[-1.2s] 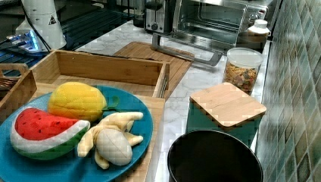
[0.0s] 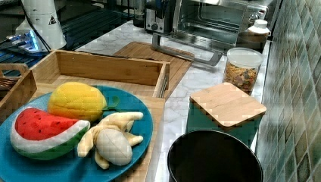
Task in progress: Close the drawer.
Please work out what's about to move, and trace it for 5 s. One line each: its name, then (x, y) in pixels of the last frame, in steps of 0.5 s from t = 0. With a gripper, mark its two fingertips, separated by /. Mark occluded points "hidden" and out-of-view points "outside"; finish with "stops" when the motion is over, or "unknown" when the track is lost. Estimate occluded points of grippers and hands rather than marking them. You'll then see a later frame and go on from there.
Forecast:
wooden drawer: (99, 80) (99, 80) (99, 80) (99, 81) (99, 81) (93, 93) (87, 104) hidden hidden hidden hidden
black robot gripper: (159, 30)/(161, 28) (152, 36)/(154, 35) (146, 43)/(148, 42) (134, 51)/(136, 49) (118, 59)/(120, 57) (111, 69)/(113, 67) (104, 79)/(106, 77) (94, 90)/(97, 88) (92, 93)/(94, 91) stops

